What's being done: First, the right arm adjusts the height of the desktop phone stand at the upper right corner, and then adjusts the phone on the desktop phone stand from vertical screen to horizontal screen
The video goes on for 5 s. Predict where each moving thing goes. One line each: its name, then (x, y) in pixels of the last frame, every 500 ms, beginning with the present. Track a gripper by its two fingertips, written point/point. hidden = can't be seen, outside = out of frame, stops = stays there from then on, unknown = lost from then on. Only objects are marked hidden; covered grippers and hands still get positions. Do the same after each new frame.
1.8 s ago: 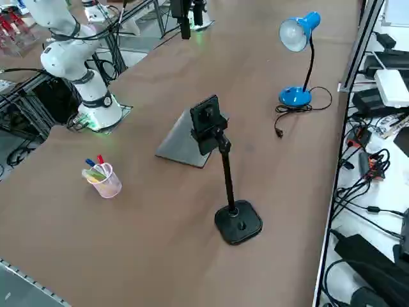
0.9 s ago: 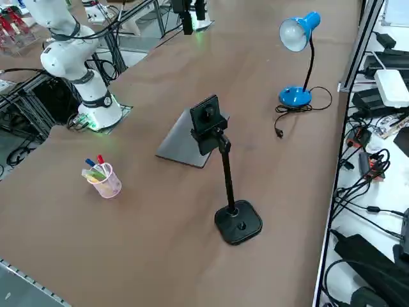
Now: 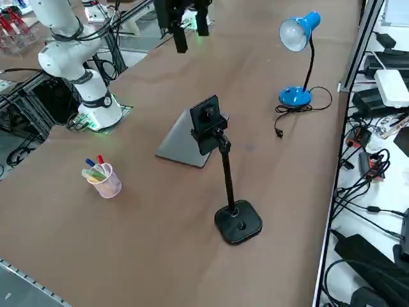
black smartphone: (208, 125) (208, 125) (208, 125) (208, 125) (208, 125) (208, 125) (208, 125) (209, 126) (209, 127) (210, 130) (210, 134)
gripper: (183, 52)/(205, 36) (178, 78)/(206, 61) (196, 118)/(223, 97) (210, 133)/(235, 111) (214, 138)/(236, 120) (214, 144)/(237, 129) (215, 147)/(236, 133) (216, 148)/(234, 136) (219, 148)/(229, 142) (219, 149)/(228, 142) (220, 153)/(229, 147)

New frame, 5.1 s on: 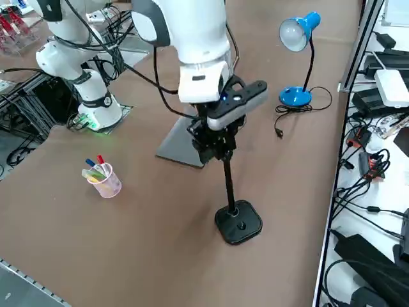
black smartphone: (210, 135) (211, 144) (213, 153) (213, 155) stops
black desktop phone stand: (229, 189) (230, 193) (231, 197) stops
gripper: (220, 156)/(229, 150) (221, 165)/(230, 159) (222, 172)/(231, 167) (223, 177)/(232, 171) (219, 187)/(237, 176) (215, 187)/(240, 171) (212, 171)/(235, 152) (234, 150)/(250, 130) (253, 127)/(259, 111) (253, 141)/(246, 129) (253, 160)/(236, 151)

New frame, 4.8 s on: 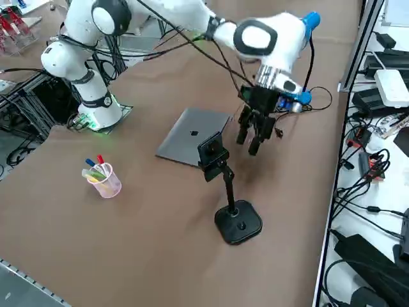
gripper: (252, 153)/(240, 143) (253, 165)/(232, 156) (241, 171)/(219, 159) (228, 173)/(208, 159) (227, 174)/(206, 161) (223, 176)/(204, 163) (219, 177)/(203, 166) (217, 177)/(204, 168) (214, 175)/(208, 171) (214, 174)/(209, 171) (217, 173)/(213, 171)

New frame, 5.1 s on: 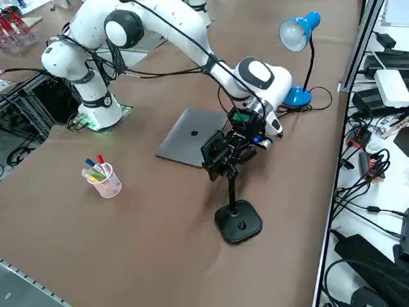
black smartphone: (218, 155) (220, 155) (222, 154) (223, 153) (224, 152) (225, 152) (226, 152) stops
gripper: (218, 173)/(214, 171) (222, 172)/(217, 170) (224, 171)/(220, 168) (225, 170)/(221, 168) (228, 168)/(224, 166) (229, 167)/(225, 165) (233, 167)/(229, 164) (235, 166)/(231, 163) (237, 165)/(234, 163) (238, 164)/(234, 161) (240, 163)/(236, 160)

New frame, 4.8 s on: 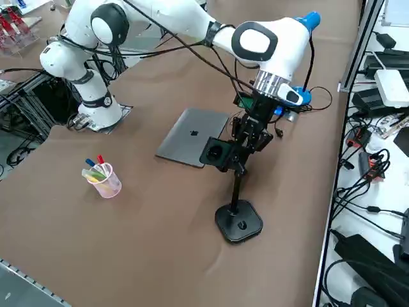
gripper: (239, 163)/(235, 161) (240, 161)/(236, 159) (241, 160)/(238, 157) (242, 160)/(238, 157) (242, 158)/(239, 155) (244, 157)/(241, 154) (245, 155)/(242, 151) (246, 153)/(243, 149) stops

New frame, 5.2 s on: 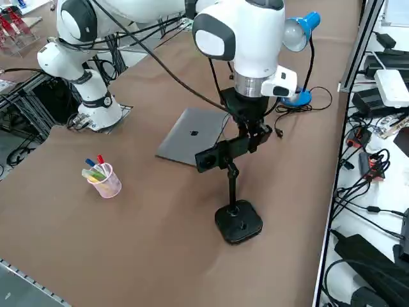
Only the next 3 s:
gripper: (250, 150)/(244, 143) (257, 150)/(240, 131) (257, 134)/(241, 114) (245, 93)/(238, 74) (222, 62)/(224, 45) (193, 44)/(200, 30) (180, 36)/(188, 22)

